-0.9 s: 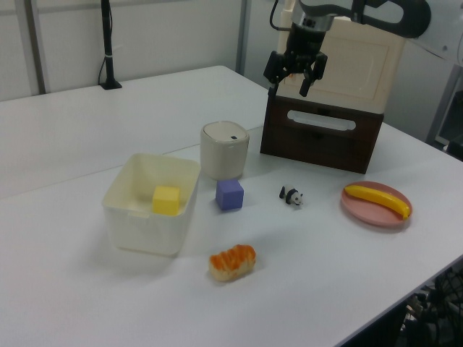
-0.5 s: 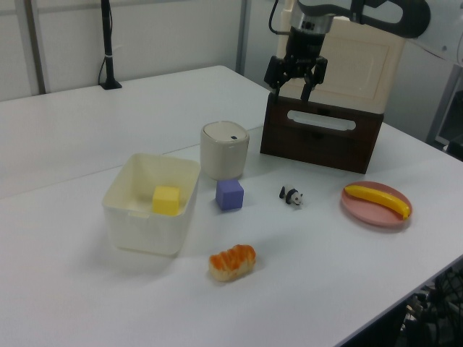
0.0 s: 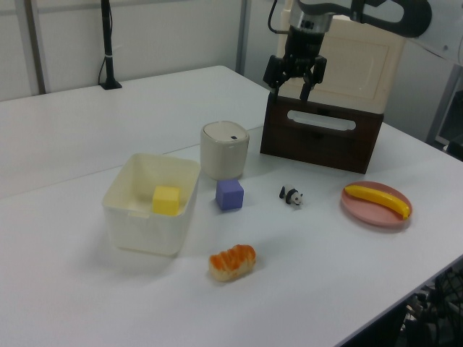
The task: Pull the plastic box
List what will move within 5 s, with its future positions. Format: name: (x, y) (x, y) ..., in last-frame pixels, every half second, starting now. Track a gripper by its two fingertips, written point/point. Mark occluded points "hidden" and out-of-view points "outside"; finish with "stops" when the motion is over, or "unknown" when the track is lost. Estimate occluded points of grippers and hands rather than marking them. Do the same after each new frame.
translucent white plastic box: (151, 204) (151, 204) (151, 204) (151, 204) (151, 204) (151, 204) (157, 206) (171, 206) (179, 206) stops
yellow cube: (166, 200) (166, 200) (166, 200) (166, 200) (166, 200) (166, 200) (169, 202) (180, 202) (187, 202) stops
gripper: (303, 101)/(273, 103) (300, 107)/(271, 109) (291, 126)/(264, 130) (224, 140)/(207, 154) (187, 157)/(174, 176) (177, 182)/(168, 205) (192, 187)/(191, 209) (216, 176)/(215, 195) (232, 171)/(233, 189) (245, 150)/(235, 165) (281, 119)/(257, 129)

